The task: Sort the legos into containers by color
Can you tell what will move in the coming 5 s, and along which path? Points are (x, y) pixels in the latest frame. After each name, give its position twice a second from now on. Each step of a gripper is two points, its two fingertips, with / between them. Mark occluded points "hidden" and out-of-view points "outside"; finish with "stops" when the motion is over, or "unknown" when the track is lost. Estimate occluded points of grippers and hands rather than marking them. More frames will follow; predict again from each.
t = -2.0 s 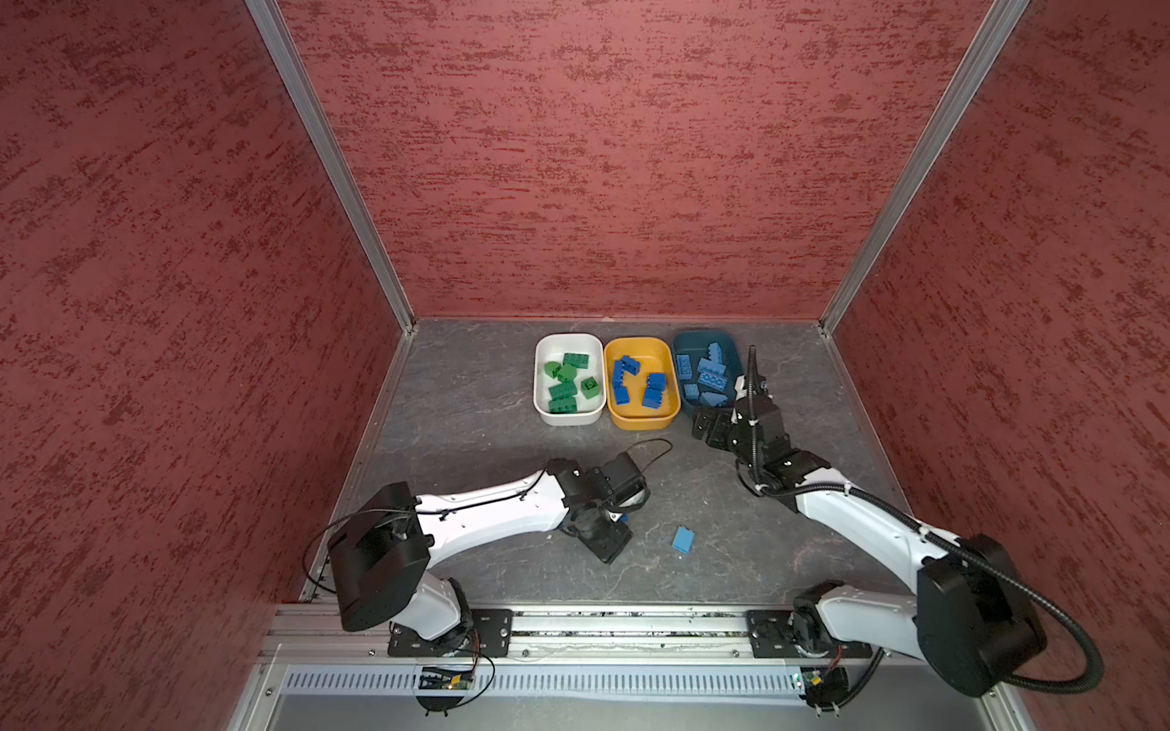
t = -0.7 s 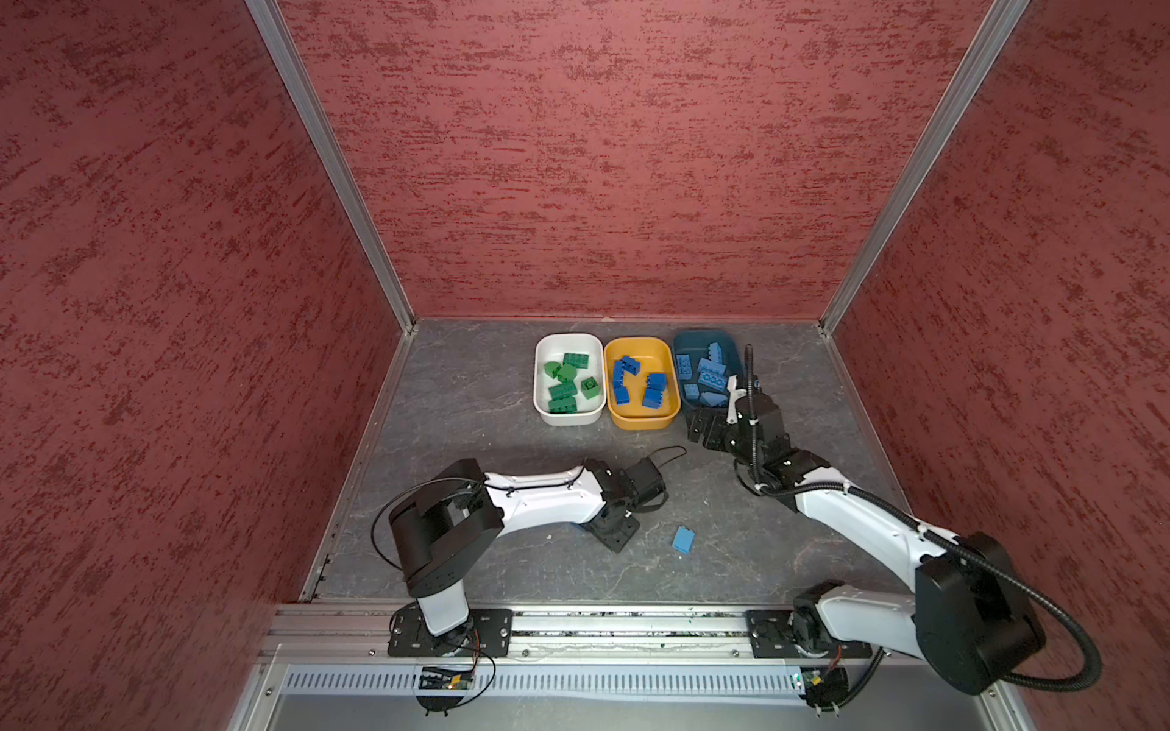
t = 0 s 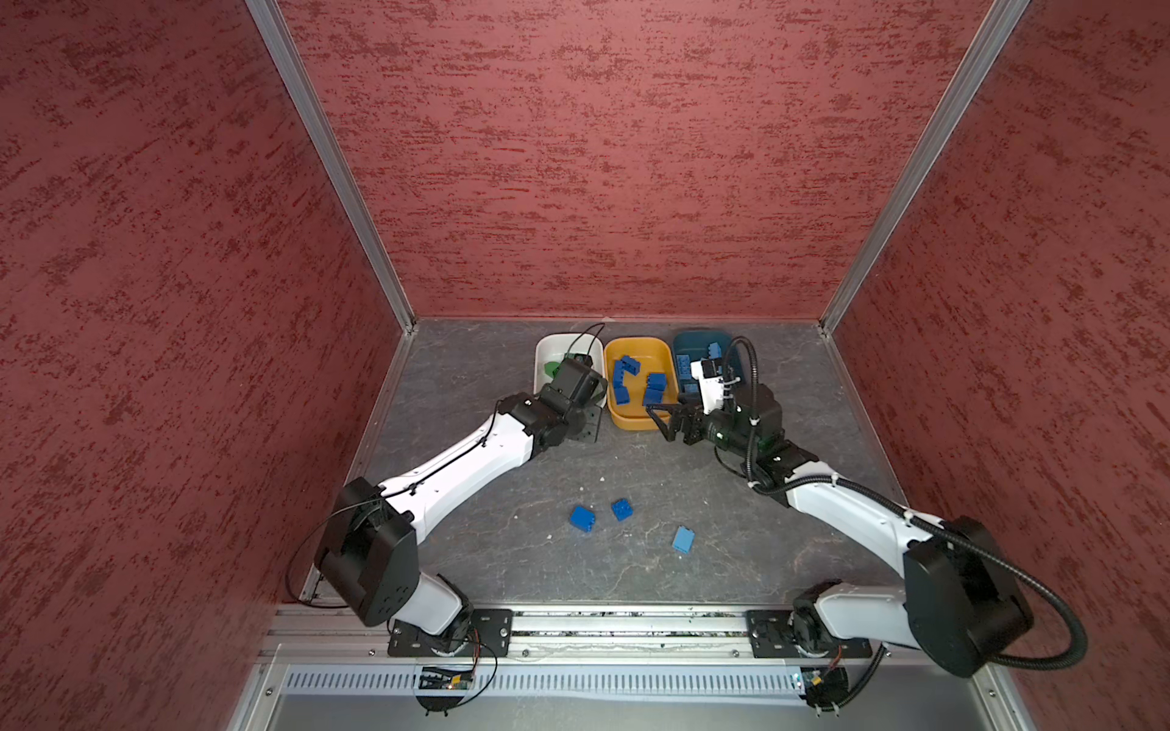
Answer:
small dark blue lego brick: (622, 508) (622, 508) (622, 508) (622, 508) hidden hidden hidden hidden (633, 413) stops
robot's left gripper: (578, 415)/(592, 418) (560, 361)/(573, 361) (548, 368)/(583, 371) (525, 388)/(571, 387) (501, 402)/(546, 391) (502, 405)/(547, 393) (516, 403)/(559, 393) (518, 404)/(561, 395) (553, 448)/(597, 458) stops
robot's right gripper: (647, 407)/(676, 397) (646, 384)/(677, 378) (670, 396)/(702, 396) (627, 476)/(660, 462) (606, 510)/(630, 490) (620, 516)/(630, 506) (634, 412)/(646, 406) (625, 383)/(652, 377) (651, 420)/(691, 412) (676, 492)/(718, 504) (672, 538)/(703, 542)

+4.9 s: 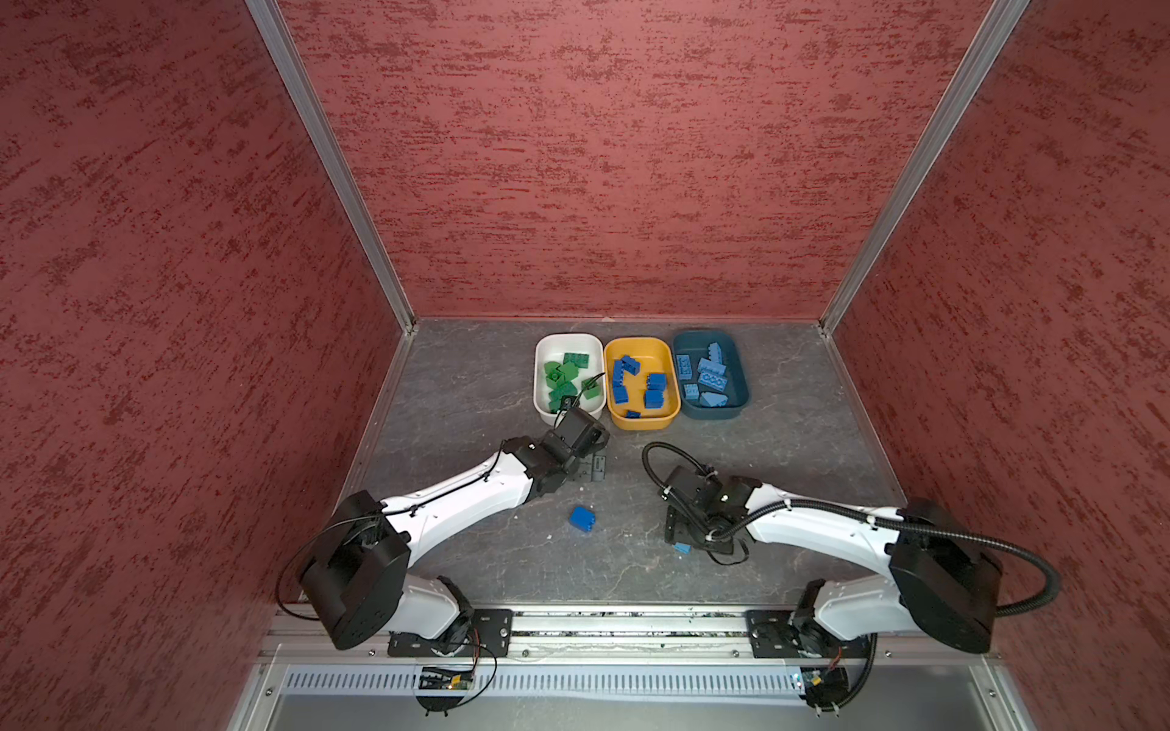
light blue lego brick: (682, 539) hidden hidden hidden (702, 389) stops
robot's left gripper: (552, 453)/(596, 458) (556, 459)/(600, 465) (557, 465)/(601, 471) (559, 465)/(603, 470) (559, 469)/(603, 476) (568, 487)/(609, 502) (569, 512)/(604, 527) (571, 523)/(599, 538) (581, 517)/(598, 527) (597, 482)/(614, 490) (632, 385)/(649, 388)
robot's right gripper: (671, 534)/(707, 540) (681, 542)/(696, 544) (686, 462)/(700, 464) (711, 380)/(725, 384) (694, 346)/(717, 349) (707, 367)/(748, 375) (724, 396)/(762, 407) (723, 423)/(758, 431) (719, 424)/(753, 432) (725, 419)/(759, 429) (714, 401)/(747, 416)

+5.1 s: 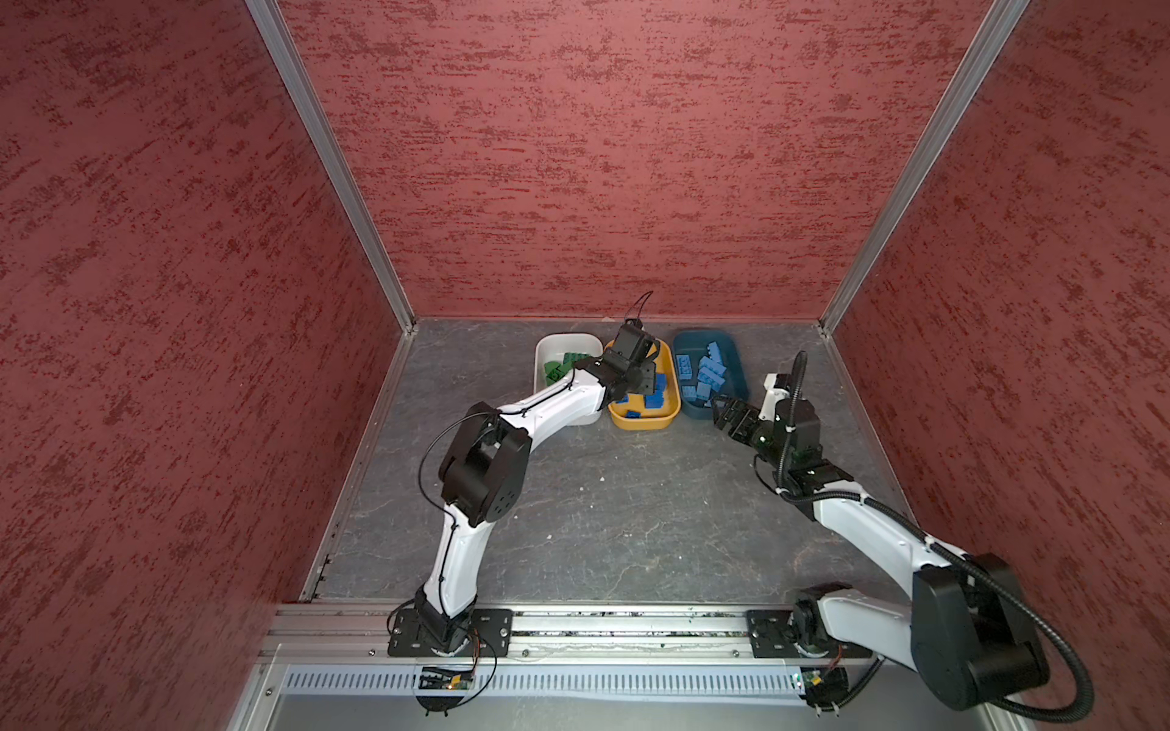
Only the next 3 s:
robot's left gripper: (634, 373)/(651, 374) (630, 359)/(661, 360) (584, 378)/(628, 379) (441, 418)/(487, 400) (424, 439)/(465, 422) (455, 414)/(496, 409) (455, 409)/(497, 404)
robot's right gripper: (713, 398)/(745, 413) (721, 391)/(754, 406) (726, 392)/(760, 409) (758, 396)/(803, 410) (773, 405)/(817, 417) (770, 409)/(814, 420) (763, 407)/(806, 413)

